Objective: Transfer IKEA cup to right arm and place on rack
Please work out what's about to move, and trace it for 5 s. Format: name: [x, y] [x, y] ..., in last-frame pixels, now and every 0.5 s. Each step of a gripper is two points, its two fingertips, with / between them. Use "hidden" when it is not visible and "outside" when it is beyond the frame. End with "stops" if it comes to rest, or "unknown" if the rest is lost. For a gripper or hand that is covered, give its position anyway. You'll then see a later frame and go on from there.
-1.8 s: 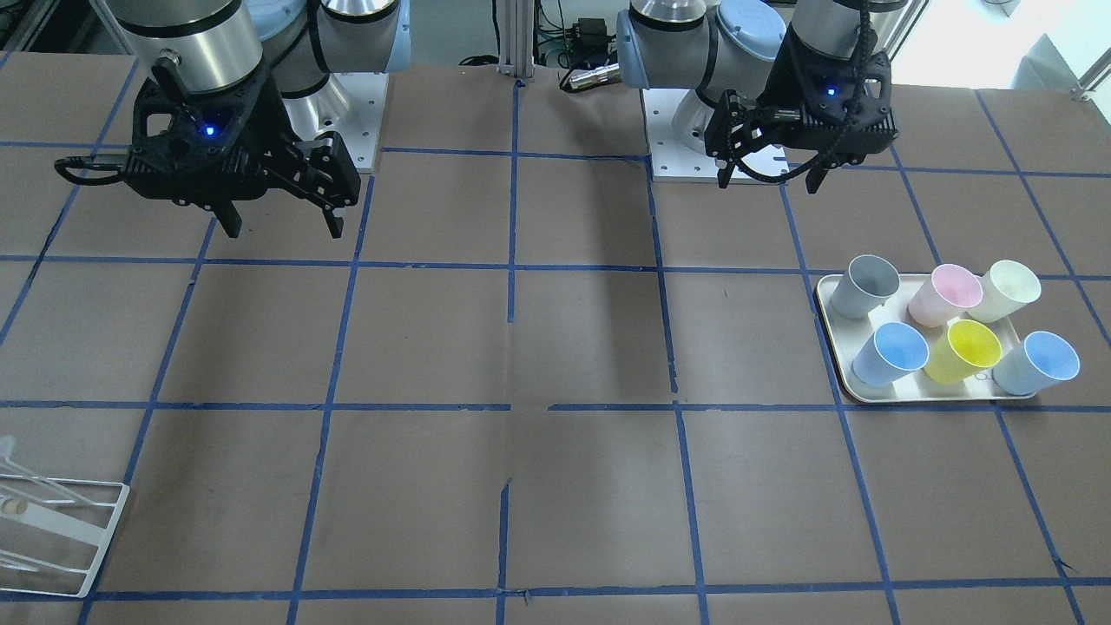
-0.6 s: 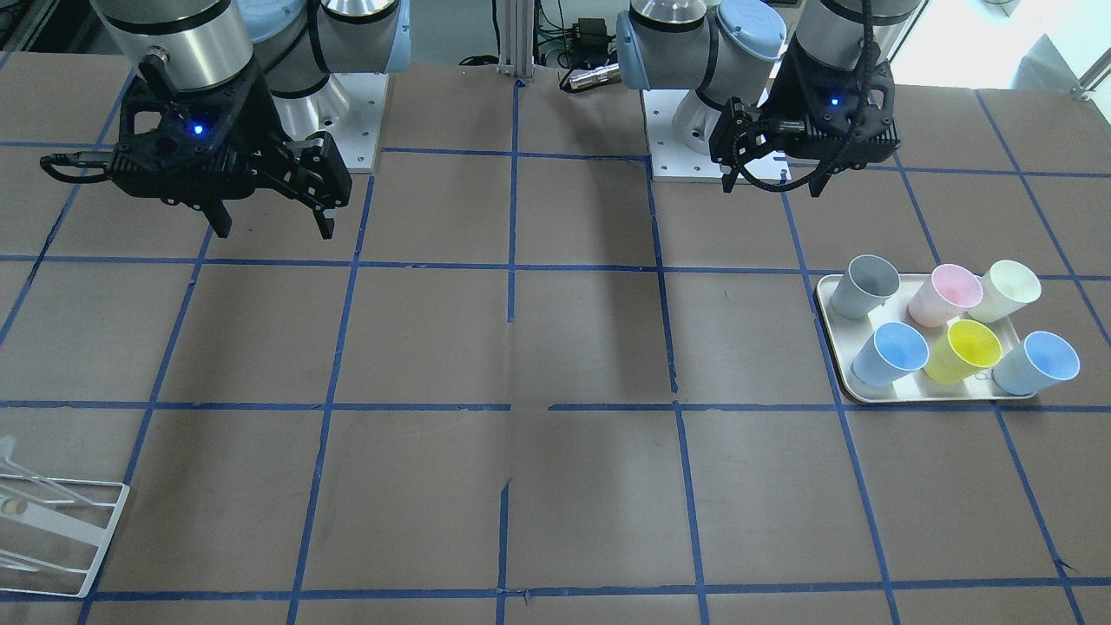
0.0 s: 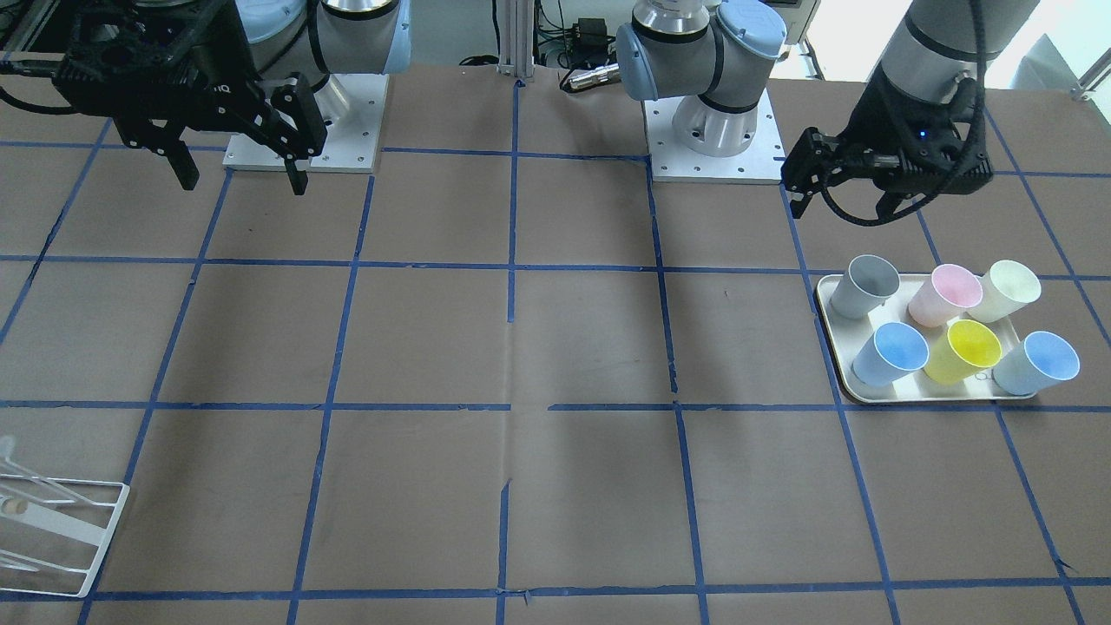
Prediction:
light blue cup: [889, 354] [889, 354] [889, 354] [889, 354] [889, 354] [887, 354] [884, 354] [898, 356] [859, 334] [807, 306] [720, 257]
robot's left gripper: [873, 217]/[794, 214] [969, 261]/[891, 248] [1006, 307]/[936, 289] [985, 343]/[925, 326] [953, 355]/[911, 340] [941, 360]/[901, 344] [930, 365]/[898, 352] [924, 363]/[922, 362] [926, 364]/[924, 363] [836, 310]/[835, 310] [723, 237]/[722, 237]
robot's right gripper: [299, 194]/[200, 190] [210, 193]/[105, 189] [83, 200]/outside [152, 175]/[91, 202] [226, 147]/[207, 185] [267, 129]/[278, 170] [347, 121]/[361, 169] [393, 112]/[403, 166] [396, 108]/[405, 165] [397, 109]/[405, 167] [397, 119]/[404, 176]

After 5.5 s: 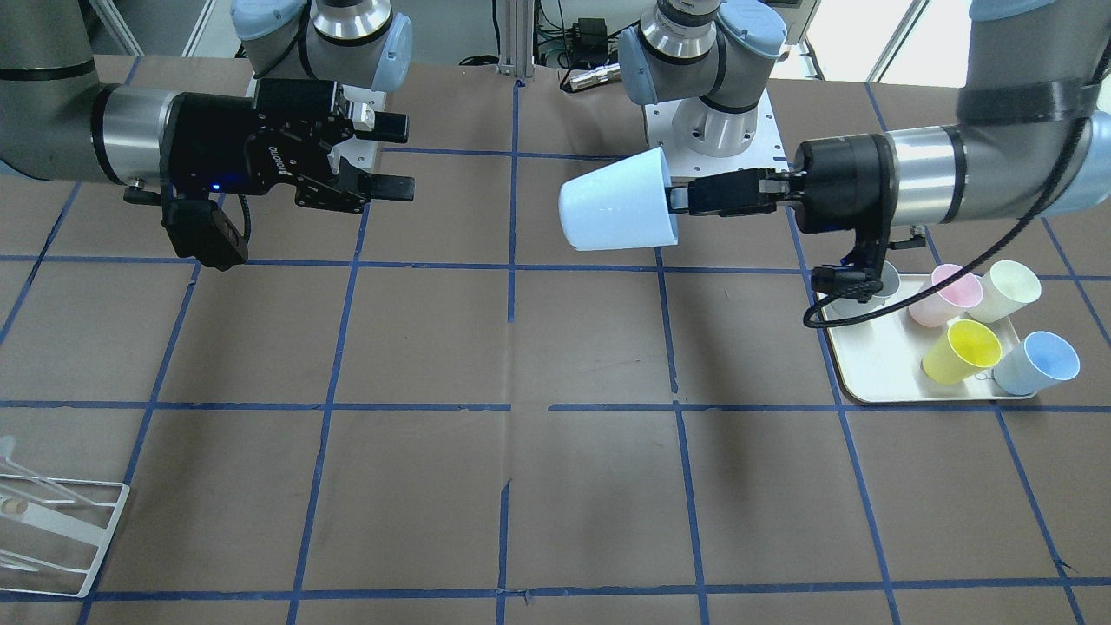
light blue cup: [620, 201] [574, 201] [529, 200] [504, 194] [498, 186] [493, 184] [493, 181] stops
robot's left gripper: [591, 197]/[591, 197] [537, 205]/[537, 205] [532, 208]/[532, 208] [523, 189]/[523, 189] [514, 181]/[514, 181] [511, 180]/[511, 180] [512, 180]/[511, 180] [511, 179]/[511, 179] [518, 178]/[515, 180] [560, 185]/[562, 194] [626, 187]/[623, 193]
robot's right gripper: [418, 142]/[422, 194] [451, 155]/[454, 206] [458, 160]/[461, 213] [459, 178]/[464, 229] [460, 181]/[465, 231] [471, 176]/[474, 223] [475, 174]/[478, 217] [480, 176]/[481, 212] [480, 175]/[480, 212] [480, 175]/[480, 212] [474, 166]/[470, 206]

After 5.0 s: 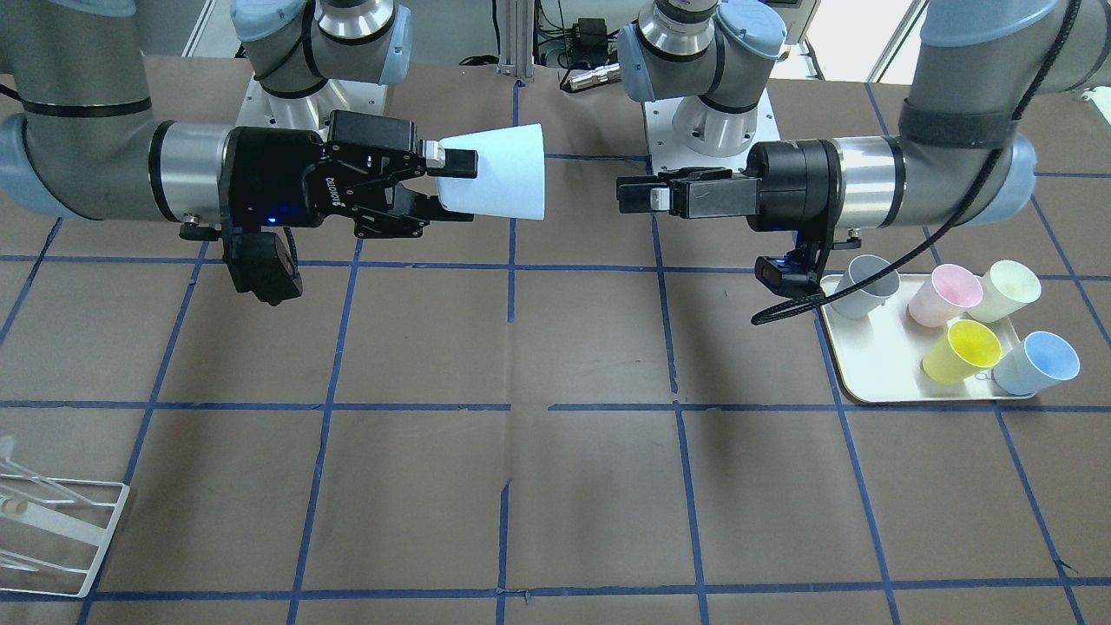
light blue cup: [493, 172] [412, 230] [331, 287] [248, 339] [157, 370] [66, 402] [18, 427] [18, 446] [19, 465] [30, 468] [41, 465]
robot's left gripper: [624, 187]/[622, 194] [732, 221]/[689, 227] [849, 239]/[779, 251] [839, 203]/[757, 214] [814, 214]/[734, 220] [797, 210]/[718, 207] [797, 206]/[719, 203] [798, 204]/[720, 202] [808, 202]/[729, 201] [819, 201]/[739, 202] [818, 200]/[738, 200]
robot's right gripper: [474, 166]/[471, 206] [454, 191]/[435, 229] [389, 260]/[350, 287] [255, 329]/[196, 343] [87, 366]/[14, 366] [15, 400]/outside [6, 414]/outside [12, 437]/outside [11, 471]/outside [7, 471]/outside [49, 379]/outside

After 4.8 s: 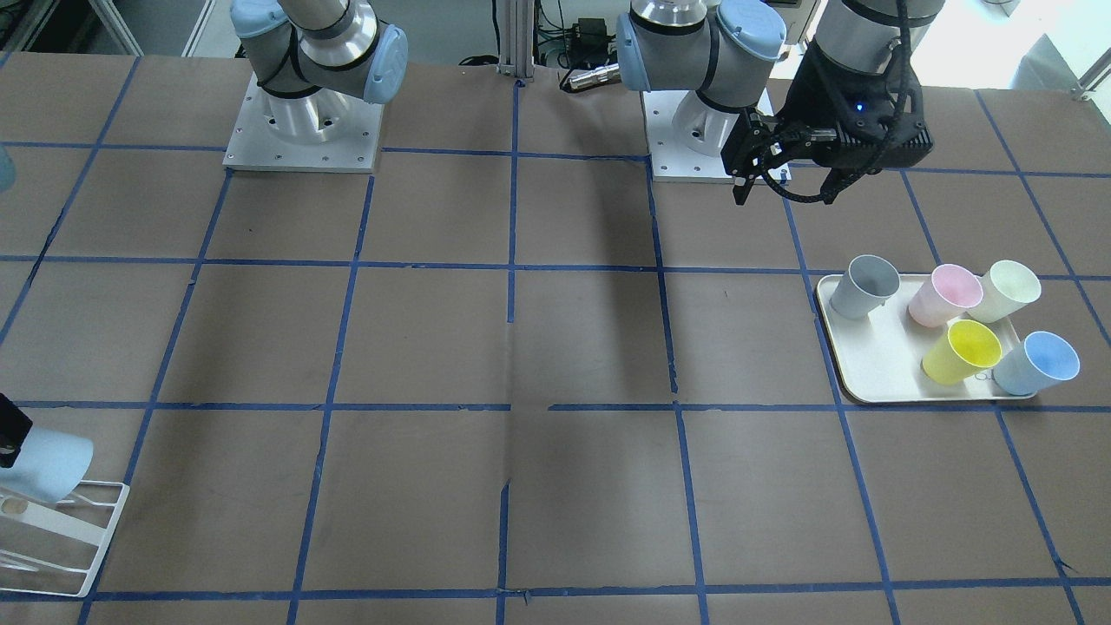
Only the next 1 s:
robot's right gripper: [27, 415]/outside [135, 295]/[37, 290] [279, 213]/[184, 207]

